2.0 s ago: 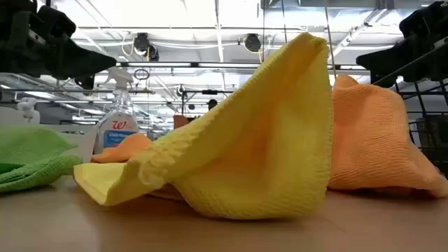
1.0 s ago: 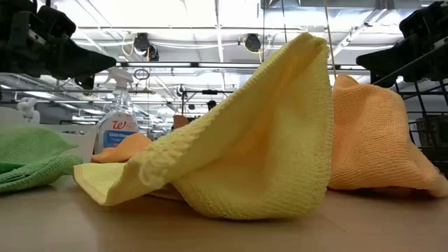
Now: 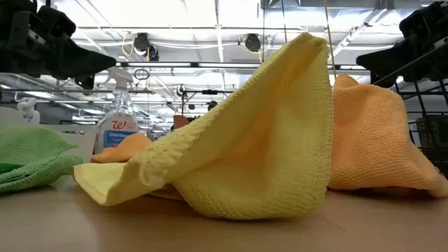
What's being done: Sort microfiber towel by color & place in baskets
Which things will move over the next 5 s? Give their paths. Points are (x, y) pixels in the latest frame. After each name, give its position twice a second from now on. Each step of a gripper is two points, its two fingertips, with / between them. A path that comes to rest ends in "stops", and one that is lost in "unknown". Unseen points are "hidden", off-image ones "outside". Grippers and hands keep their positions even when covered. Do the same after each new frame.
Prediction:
robot's left gripper: (113, 63)/(113, 63) (113, 63)/(113, 63) (113, 63)/(113, 63) (113, 63)/(113, 63) (113, 64)/(113, 63) (114, 64)/(113, 63) (110, 38)/(110, 38) (113, 6)/(113, 6) outside outside (165, 5)/(165, 4)
robot's right gripper: (357, 60)/(357, 60) (357, 60)/(357, 60) (357, 60)/(357, 60) (357, 60)/(357, 60) (357, 60)/(357, 60) (357, 60)/(357, 60) (357, 60)/(357, 60) (357, 60)/(357, 60) (357, 60)/(357, 60) (359, 59)/(359, 59) (359, 47)/(359, 47)

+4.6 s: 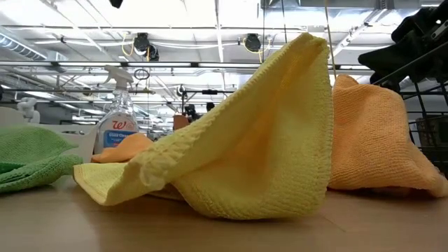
robot's left gripper: outside (169, 3)/(169, 3) (180, 2)/(180, 2) (182, 6)/(182, 6) (186, 27)/(186, 27) (145, 48)/(145, 48) (72, 75)/(71, 75) (79, 75)/(71, 70) (90, 84)/(69, 71) (71, 120)/(40, 108) (67, 152)/(35, 149)
robot's right gripper: (359, 59)/(359, 59) (360, 36)/(360, 36) outside outside (321, 28)/(321, 28) (291, 53)/(291, 53) (276, 55)/(276, 55) (271, 37)/(271, 37) (265, 29)/(265, 29) stops

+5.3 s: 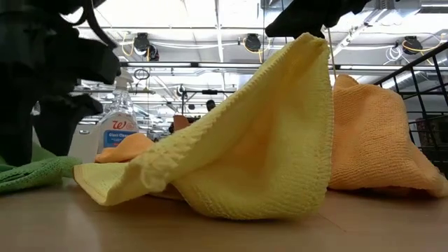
green microfiber towel: (29, 165) (29, 170) (31, 171) (66, 118) (113, 76) (168, 42) (176, 57) (178, 77) (179, 81) (199, 58) (212, 46)
yellow microfiber towel: (242, 148) (255, 155) stops
robot's left gripper: (58, 173)/(22, 175) (55, 191)/(23, 194) (27, 186)/(22, 185) (83, 85)/(81, 84) (153, 19)/(153, 18) (183, 5)/(184, 4) (197, 15)/(197, 15) (197, 14)/(198, 13) (194, 22)/(195, 15) outside outside
robot's right gripper: (265, 33)/(265, 33) (270, 42)/(270, 42) (270, 43)/(270, 43) (272, 37)/(272, 37) (254, 0)/(254, 0) (224, 2)/(226, 7) (203, 13)/(218, 29) (199, 43)/(208, 49) (201, 39)/(202, 39) (216, 2)/(216, 2) outside

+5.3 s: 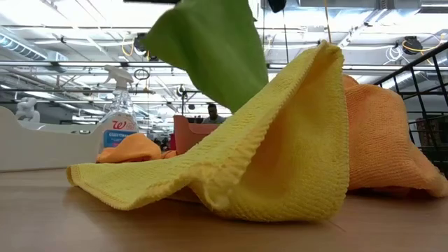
green microfiber towel: (214, 48) (218, 59) (215, 53) (211, 46) (208, 40) (215, 68) (219, 93) (217, 112) (215, 128) (215, 131) hidden
robot's left gripper: (184, 3)/outside (200, 56)/(212, 61) (205, 45)/(205, 45) (199, 46)/(199, 46) (207, 31)/(207, 31) (219, 58)/(219, 58) (220, 90)/(220, 90) (226, 110)/(226, 110) (224, 126)/(224, 126) (221, 126)/(222, 127) (210, 135)/(215, 136)
robot's right gripper: outside outside (227, 37)/(230, 39) (245, 48)/(249, 50) (239, 60)/(245, 62) (254, 64)/(259, 63) (283, 47)/(288, 46) (283, 47)/(289, 46) (285, 48)/(290, 47) (290, 64)/(295, 62) (290, 64)/(295, 62)

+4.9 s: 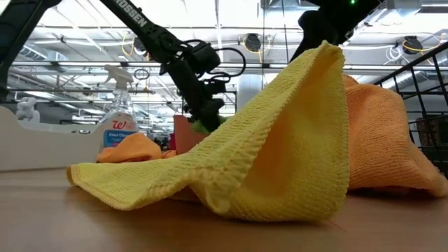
robot's left gripper: (214, 132)/(218, 133) (205, 123)/(210, 125) (215, 117)/(219, 117) (217, 140)/(217, 140) (218, 143)/(218, 143) (221, 100)/(222, 100) (228, 100)/(228, 100) (221, 128)/(224, 128) (227, 148)/(237, 156) (226, 171)/(234, 177) (229, 171)/(230, 172)

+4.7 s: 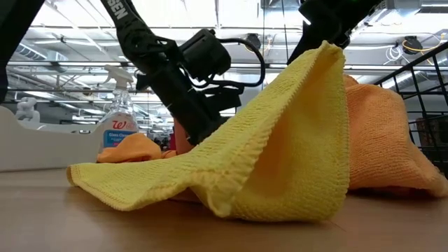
green microfiber towel: hidden hidden hidden (220, 128) (225, 103) (229, 85) (227, 81) (222, 84) (217, 87) (214, 100) (214, 119)
robot's left gripper: (228, 171)/(233, 175) (223, 165)/(224, 166) (225, 138)/(225, 138) (233, 117)/(234, 118) (234, 82)/(235, 83) (239, 58)/(240, 59) (228, 55)/(229, 56) (218, 50)/(219, 51) (215, 56)/(216, 57) (221, 72)/(221, 73) (224, 108)/(225, 109)
robot's right gripper: (287, 66)/(292, 66) (288, 71)/(293, 71) (270, 60)/(273, 64) (250, 75)/(251, 76) (261, 99)/(261, 99) (258, 98)/(258, 98) (254, 90)/(254, 90) (262, 57)/(262, 57) (272, 68)/(272, 68) stops

